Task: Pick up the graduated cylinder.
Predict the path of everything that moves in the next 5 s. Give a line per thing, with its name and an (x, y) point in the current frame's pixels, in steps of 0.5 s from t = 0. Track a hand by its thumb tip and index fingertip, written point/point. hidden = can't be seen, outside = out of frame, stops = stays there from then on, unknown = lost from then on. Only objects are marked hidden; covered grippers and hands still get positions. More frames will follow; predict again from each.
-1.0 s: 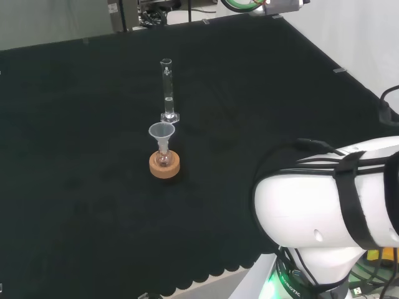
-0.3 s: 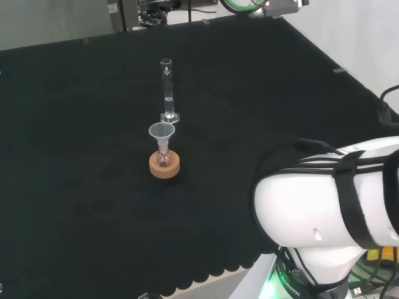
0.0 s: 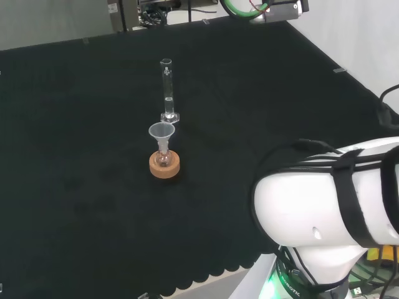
robot hand: outside outside (197, 19)/(204, 1) (195, 42)/(201, 20) (186, 37)/(193, 14) (190, 64)/(193, 39) (186, 74)/(188, 48) (183, 83)/(182, 57) (178, 90)/(175, 64) (172, 92)/(168, 65) (167, 94)/(163, 68)

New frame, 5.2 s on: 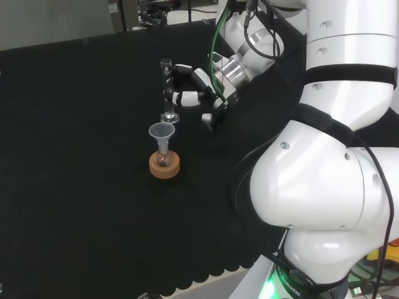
glass graduated cylinder: (168, 92) (168, 92) (168, 92) (168, 92) (168, 92) (168, 92) (168, 92) (168, 92) (173, 88) (182, 82) (195, 81)
robot hand: (165, 95)/(162, 69) (164, 97)/(161, 72) (163, 98)/(161, 74) (162, 97)/(160, 74) (161, 97)/(159, 74) (161, 95)/(159, 74) (160, 95)/(160, 77) (160, 94)/(161, 80) (164, 90)/(166, 77) (171, 84)/(172, 70) (183, 84)/(183, 69)

